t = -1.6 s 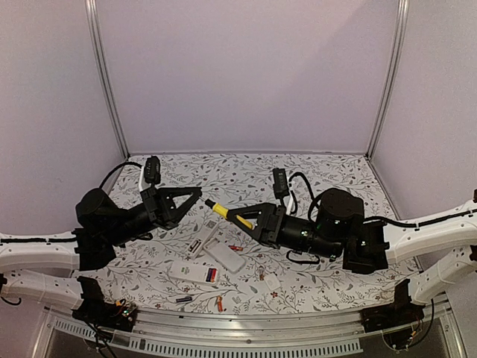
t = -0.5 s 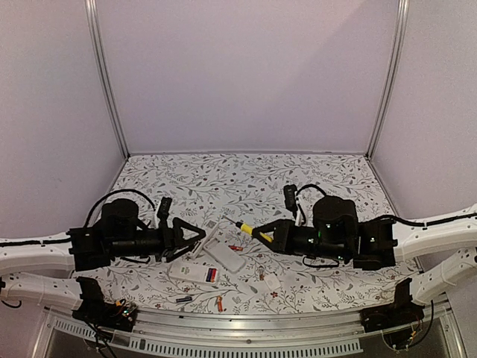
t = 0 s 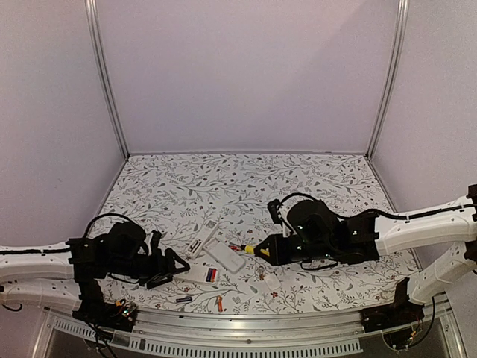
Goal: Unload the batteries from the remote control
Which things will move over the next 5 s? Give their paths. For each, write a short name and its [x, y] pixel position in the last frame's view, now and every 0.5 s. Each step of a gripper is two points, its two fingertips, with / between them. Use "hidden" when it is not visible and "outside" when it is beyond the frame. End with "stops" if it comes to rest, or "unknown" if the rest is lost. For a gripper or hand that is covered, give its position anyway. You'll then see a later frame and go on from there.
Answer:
yellow-handled screwdriver: [251, 249] [246, 256] [242, 263] [240, 267] [238, 271] [237, 272] [236, 274] [235, 274] [233, 276] [231, 280] [227, 281]
robot's left gripper: [173, 278]/[189, 268] [172, 285]/[189, 275] [175, 278]/[189, 271] [177, 273]/[189, 269] [179, 271]/[189, 268] [179, 271]/[188, 268] [180, 270]/[189, 267] [181, 269]/[189, 267] [183, 268]/[189, 267] [185, 267]/[190, 266] [189, 265]/[192, 264]
robot's right gripper: [256, 249]/[260, 249] [248, 256]/[252, 255] [246, 263]/[250, 262] [244, 269]/[248, 267] [243, 270]/[246, 269] [242, 272]/[246, 271] [241, 274]/[245, 273] [240, 274]/[244, 273] [238, 276]/[241, 275] [237, 279]/[241, 278] [230, 282]/[234, 281]

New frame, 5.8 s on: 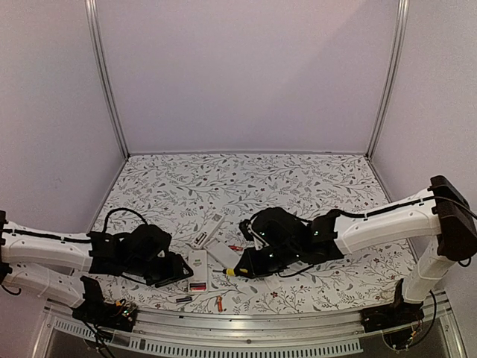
yellow-handled screwdriver: [233, 271] [219, 274] [205, 277] [220, 301] [219, 298] [214, 282] [214, 273] [218, 268] [226, 266] [233, 261] [239, 259]
white remote with red and dark batteries: [198, 271] [188, 278] [178, 286] [177, 286] [177, 286] [176, 285] [176, 284] [176, 284] [176, 284] [179, 283] [184, 280]
robot's left gripper: [179, 278]/[193, 273] [171, 268]/[187, 260] [167, 263]/[185, 257] [168, 261]/[187, 256] [168, 261]/[187, 256] [169, 262]/[188, 258] [167, 272]/[190, 270] [169, 278]/[191, 279] [173, 276]/[190, 279] [178, 274]/[194, 279] [186, 269]/[202, 275]
robot's right gripper: [236, 272]/[240, 271] [215, 272]/[219, 271] [209, 277]/[213, 275] [226, 301]/[230, 299] [226, 298]/[229, 295] [222, 280]/[226, 278] [217, 273]/[221, 272] [222, 267]/[226, 266] [230, 264]/[234, 263] [239, 262]/[243, 262] [246, 258]/[250, 258]

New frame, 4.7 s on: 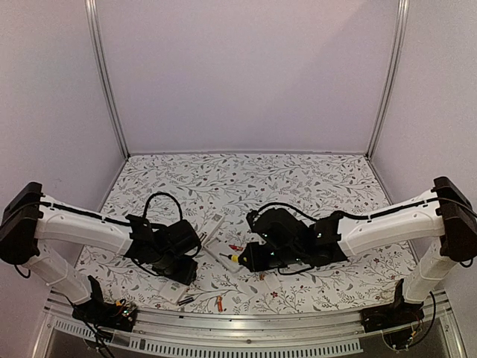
yellow-handled screwdriver: [236, 259] [241, 259] [237, 258] [238, 259] [244, 261] [251, 265] [256, 269] [259, 271] [264, 273] [271, 277] [271, 277]
white remote with red and dark batteries: [180, 283] [186, 279] [189, 278] [189, 278] [202, 276] [217, 273] [219, 277] [224, 285] [227, 290] stops
robot's left gripper: [179, 273]/[195, 278] [188, 265]/[212, 273] [180, 274]/[203, 282] [181, 278]/[196, 285] [195, 272]/[206, 283] [210, 270]/[218, 283] [213, 274]/[218, 289] [221, 283]/[224, 300] stops
robot's right gripper: [241, 258]/[245, 258] [248, 259]/[252, 259] [243, 258]/[247, 258] [240, 260]/[245, 260] [250, 260]/[254, 259] [258, 266]/[262, 265] [261, 270]/[265, 269] [266, 268]/[270, 266] [275, 277]/[278, 275] stops

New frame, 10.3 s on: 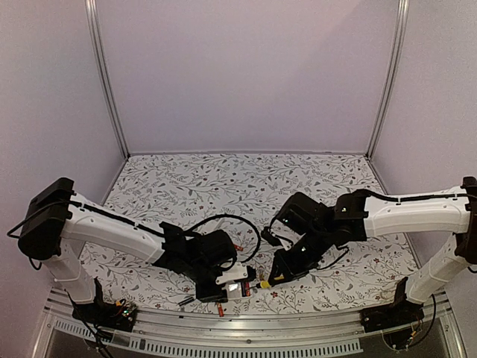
yellow-handled screwdriver: [268, 283] [265, 284] [267, 291] [268, 294] [268, 290] [269, 287] [272, 284] [268, 279] [265, 278] [265, 283] [265, 283]
white remote with red and dark batteries: [227, 290] [227, 290] [227, 290] [228, 290] [228, 290] [229, 287] [229, 275] stops
rounded white remote: [227, 254] [227, 254] [227, 254] [227, 254] [227, 254] [227, 253] [229, 247] stops
pair of red batteries: [236, 247] [236, 247] [236, 247] [236, 247] [236, 247] [236, 246] [239, 240] stops
robot's left gripper: [223, 284]/[225, 300] [224, 284]/[225, 300] [223, 284]/[225, 300] [223, 284]/[225, 300] [223, 282]/[226, 299] [223, 281]/[227, 297] [218, 267]/[226, 280] [220, 263]/[230, 276] [218, 270]/[227, 284] stops
robot's right gripper: [271, 282]/[275, 281] [269, 283]/[273, 282] [269, 291]/[274, 291] [259, 289]/[262, 290] [269, 285]/[272, 286] [271, 287]/[275, 288] [277, 290]/[282, 291] [268, 281]/[272, 283] [266, 283]/[269, 285] stops

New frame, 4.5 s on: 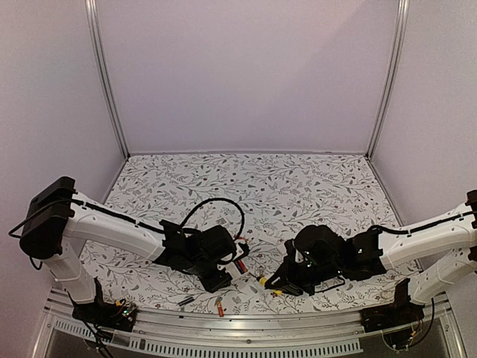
yellow-handled screwdriver: [265, 283] [265, 283] [265, 283] [264, 283] [264, 282] [264, 281] [264, 281] [263, 282] [269, 281] [284, 279] [289, 280]
white remote with red and dark batteries: [229, 274] [229, 274] [229, 274] [229, 274] [229, 274] [229, 274] [229, 274] [229, 274] [231, 278] [234, 288] [236, 290]
robot's left gripper: [219, 270]/[228, 284] [219, 270]/[228, 284] [219, 270]/[228, 284] [219, 269]/[228, 284] [219, 269]/[228, 284] [219, 269]/[228, 284] [220, 269]/[228, 284] [220, 269]/[228, 284] [221, 270]/[229, 285] [230, 282]/[231, 299] [233, 284]/[233, 301]
robot's right gripper: [267, 286]/[270, 288] [265, 285]/[269, 287] [265, 286]/[269, 288] [265, 285]/[269, 287] [264, 283]/[268, 285] [265, 284]/[269, 286] [265, 284]/[268, 286] [263, 285]/[267, 287] [266, 272]/[270, 274] [290, 276]/[294, 276] [294, 281]/[296, 280]

